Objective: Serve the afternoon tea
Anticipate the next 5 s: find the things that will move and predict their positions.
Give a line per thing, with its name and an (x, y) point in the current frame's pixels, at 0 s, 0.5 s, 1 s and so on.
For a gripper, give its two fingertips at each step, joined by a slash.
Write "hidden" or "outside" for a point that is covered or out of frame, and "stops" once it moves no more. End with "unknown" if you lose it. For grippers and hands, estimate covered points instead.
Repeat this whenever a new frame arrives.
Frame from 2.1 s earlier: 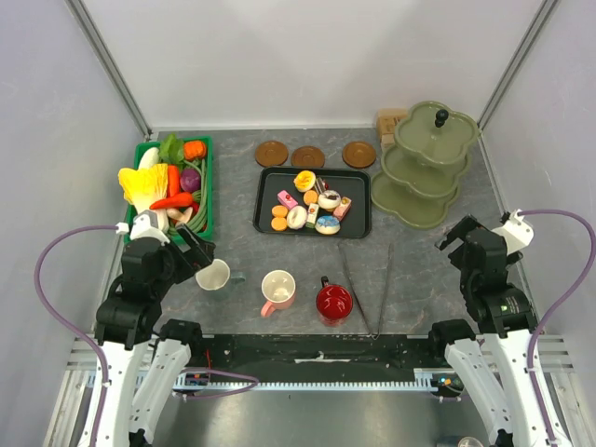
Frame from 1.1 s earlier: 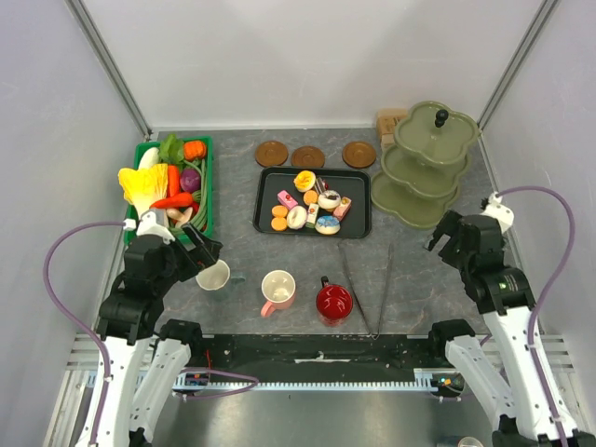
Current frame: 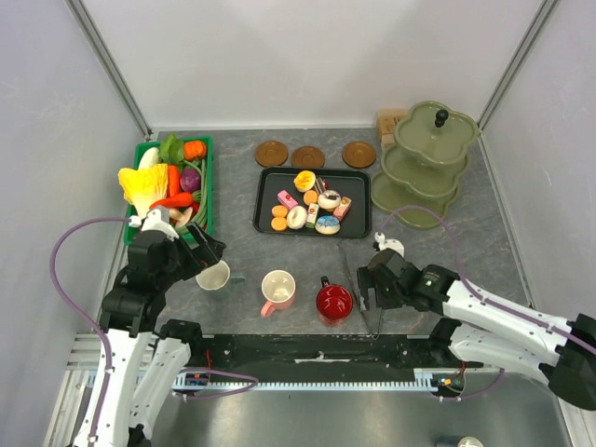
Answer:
metal tongs: (370, 287) (370, 287) (370, 287) (370, 287) (371, 286) (374, 282) (371, 259) (361, 236) (348, 225) (340, 219) (340, 218)
robot's right gripper: (360, 303)/(390, 299) (356, 310)/(386, 304) (356, 307)/(386, 303) (353, 301)/(383, 298) (358, 300)/(380, 299) (364, 294)/(383, 293) (361, 263)/(380, 262) (353, 242)/(374, 240) (340, 232)/(359, 231) (335, 230)/(353, 229) (335, 228)/(351, 228)

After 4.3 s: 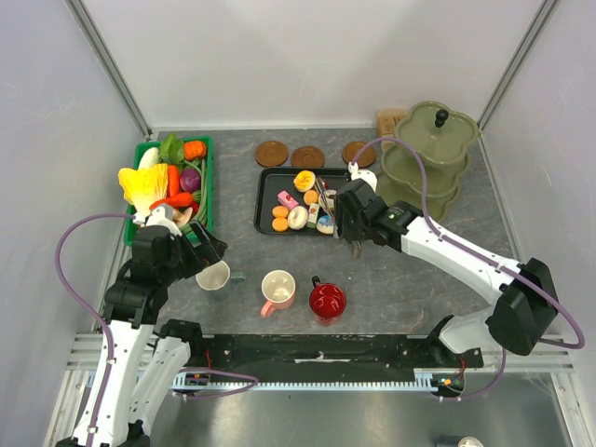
metal tongs: (340, 219) (340, 218) (340, 218) (345, 219) (372, 227) (391, 232) (391, 226) (386, 217) (383, 214) (384, 214) (379, 220)
chocolate-drizzled white donut: (330, 199) (330, 197) (331, 194) (335, 192) (359, 193) (387, 198) (392, 193) (389, 186) stops
robot's right gripper: (336, 231)/(354, 230) (334, 228)/(351, 228) (337, 227)/(349, 227) (341, 220)/(352, 220) (369, 233)/(379, 235) (387, 239)/(398, 242) (385, 230)/(395, 233) (381, 220)/(391, 223) (379, 219)/(389, 222) (377, 218)/(395, 224) (373, 224)/(391, 229)

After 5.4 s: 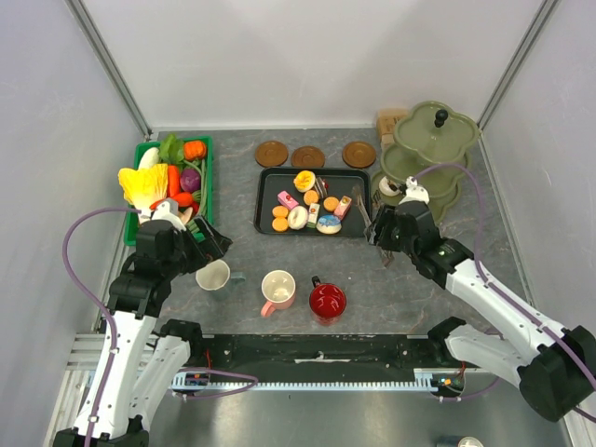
metal tongs: (375, 225) (345, 214) (328, 203) (324, 196) (321, 193) (322, 192) (357, 212) (399, 235) (420, 237) (426, 229) (424, 229)
yellow donut: (304, 181) (304, 181) (304, 181) (304, 181) (304, 181) (306, 179) (337, 192) (385, 212) (414, 215) (421, 209) (429, 207)
robot's right gripper: (366, 231)/(383, 233) (338, 226)/(353, 225) (322, 204)/(339, 204) (321, 200)/(337, 199) (316, 196)/(331, 195) (318, 197)/(328, 196) (348, 207)/(357, 208) (396, 247)/(404, 250) (421, 239)/(428, 243) (421, 230)/(426, 235) (416, 231)/(431, 243)

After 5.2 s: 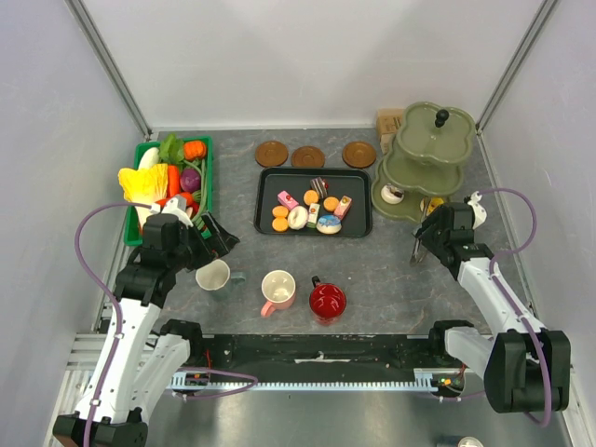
metal tongs: (424, 229) (433, 227) (421, 232) (352, 230) (334, 221) (325, 221) (320, 222) (316, 225) (318, 229) (319, 230) (334, 220)
plain white donut: (298, 217) (298, 217) (298, 217) (298, 217) (298, 217) (298, 218) (297, 219) (295, 221) (295, 221) (295, 220) (308, 204)
robot's right gripper: (416, 230)/(432, 244) (426, 229)/(443, 244) (410, 240)/(428, 248) (349, 238)/(366, 237) (325, 225)/(342, 224) (320, 227)/(335, 226) (317, 230)/(331, 229) (315, 235)/(329, 232) (319, 238)/(331, 236) (321, 238)/(328, 236) (327, 220)/(334, 218)

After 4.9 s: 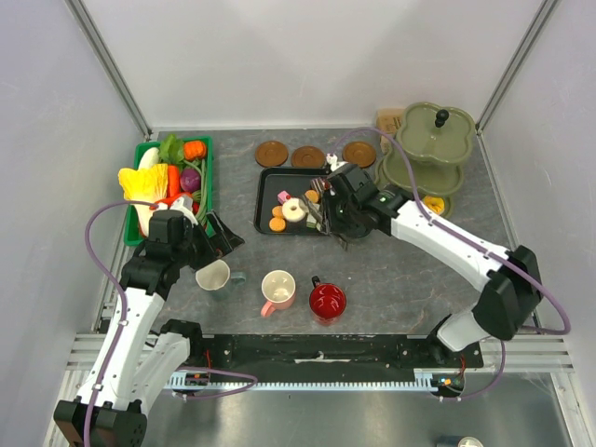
metal tongs: (320, 222) (365, 216) (404, 223) (444, 227) (475, 208) (463, 190) (461, 188) (461, 187) (478, 193) (449, 198) (413, 204)
plain white donut: (294, 210) (340, 192) (386, 201) (433, 209) (472, 196) hidden hidden hidden hidden hidden hidden
robot's right gripper: (323, 229)/(331, 227) (360, 221)/(367, 222) (419, 230)/(426, 232) (437, 235)/(444, 239) (471, 215)/(477, 220) (454, 194)/(459, 198) (452, 193)/(457, 197) (452, 190)/(462, 198) (473, 198)/(483, 209) (461, 196)/(472, 205) (410, 210)/(421, 214)

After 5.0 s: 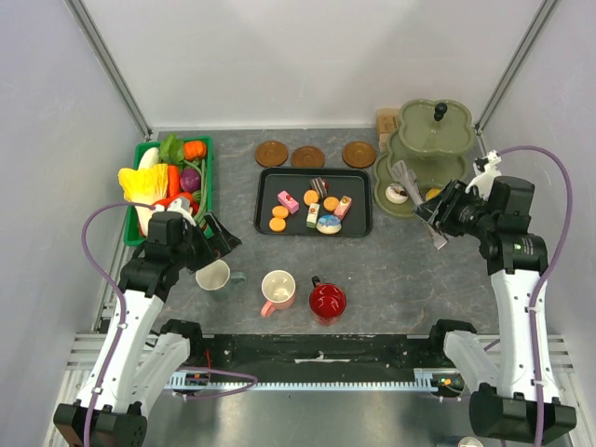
metal tongs: (419, 203) (355, 213) (348, 222) (345, 233) (341, 234) (339, 231) (339, 229) (342, 222) (351, 196) (362, 168) (371, 160)
robot's right gripper: (413, 209)/(424, 214) (355, 222)/(367, 222) (335, 216)/(351, 214) (343, 244)/(359, 237) (344, 242)/(359, 233) (342, 242)/(355, 233) (343, 239)/(352, 232) (344, 234)/(351, 229) (351, 210)/(359, 206) (358, 175)/(366, 173) (375, 175)/(382, 173)

